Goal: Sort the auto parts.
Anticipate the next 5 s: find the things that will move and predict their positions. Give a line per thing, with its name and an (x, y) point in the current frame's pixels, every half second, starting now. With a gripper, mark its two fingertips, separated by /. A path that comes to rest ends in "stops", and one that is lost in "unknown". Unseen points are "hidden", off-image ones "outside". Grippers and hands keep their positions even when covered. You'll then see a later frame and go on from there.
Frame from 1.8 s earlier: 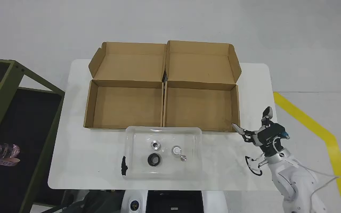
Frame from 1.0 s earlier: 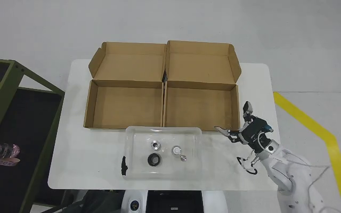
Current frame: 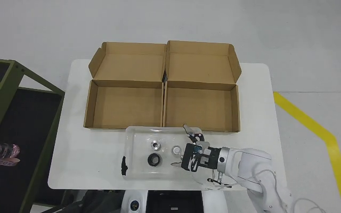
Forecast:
white plastic bottle: (176, 151) (176, 151) (176, 151) (174, 151) (172, 148) (173, 134) (176, 122) (175, 118) (176, 108) (177, 98) (178, 94)
robot's right gripper: (172, 166)/(183, 126) (169, 174)/(174, 135) (168, 172)/(174, 135) (170, 155)/(171, 145) (166, 153)/(167, 143) (166, 139)/(169, 128) (171, 126)/(174, 115) (169, 122)/(172, 112) (171, 110)/(175, 101) (172, 99)/(176, 92) (173, 95)/(178, 88)

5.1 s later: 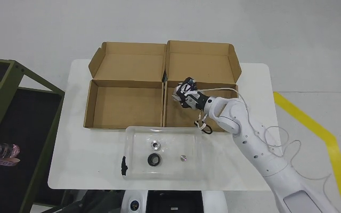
small silver-capped vial: (183, 158) (183, 158) (183, 158) (183, 158) (183, 158) (183, 158) (183, 158) (182, 158) (176, 145) (173, 134) (180, 117)
robot's right gripper: (173, 94)/(178, 88) (172, 98)/(179, 88) (170, 111)/(188, 80) (169, 152)/(177, 113) (176, 168)/(179, 129) (180, 172)/(181, 136) (183, 172)/(182, 139) (179, 158)/(179, 155) (172, 145)/(172, 142) (170, 134)/(170, 130) (176, 120)/(177, 116)

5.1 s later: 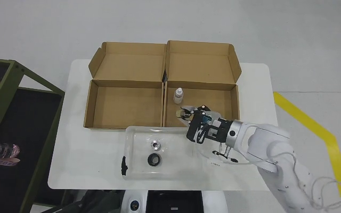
small silver-capped vial: (182, 114) (188, 103) hidden hidden hidden (191, 100) stops
robot's right gripper: (179, 114)/(181, 111) (186, 101)/(187, 98) (188, 100)/(189, 98) (189, 99)/(191, 97) (182, 109)/(194, 87) (181, 117)/(197, 84) (166, 142)/(177, 103) (157, 152)/(164, 115) (149, 161)/(152, 128) (149, 152)/(150, 133) (153, 152)/(154, 133)

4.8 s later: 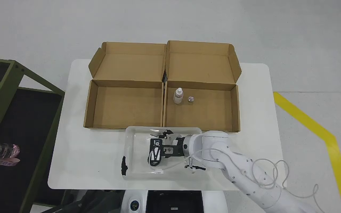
silver metal coupling: (156, 145) (156, 145) (156, 145) (154, 145) (152, 144) (149, 142) (145, 139) (144, 129) (144, 116) (142, 104) hidden
robot's right gripper: (152, 151)/(154, 133) (154, 152)/(155, 134) (154, 152)/(155, 134) (153, 154)/(153, 137) (151, 149)/(151, 140) (145, 149)/(146, 139) (141, 145)/(141, 134) (139, 134)/(141, 122) (140, 120)/(142, 109) (138, 108)/(140, 97) (138, 98)/(141, 89)

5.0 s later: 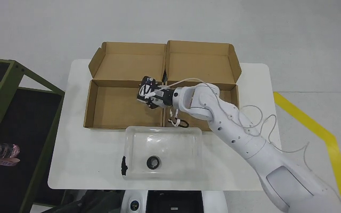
robot's right gripper: (138, 98)/(141, 89) (141, 97)/(144, 89) (143, 100)/(146, 92) (144, 99)/(147, 91) (141, 101)/(147, 85) (130, 105)/(134, 88) (134, 128)/(137, 108) (141, 156)/(141, 132) (145, 168)/(145, 143) (150, 173)/(150, 149) (151, 173)/(150, 148)

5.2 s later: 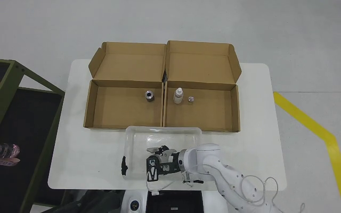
black ring bearing: (153, 162) (148, 159) (142, 150) (138, 137) (137, 122) (140, 108) hidden hidden hidden hidden hidden
robot's right gripper: (151, 171)/(150, 147) (146, 166)/(145, 150) (140, 159)/(139, 143) (135, 146)/(135, 129) (132, 128)/(135, 111) (136, 115)/(139, 100) (138, 113)/(142, 99) (141, 113)/(145, 100) (143, 115)/(148, 100) (139, 115)/(146, 92) (135, 110)/(143, 83)

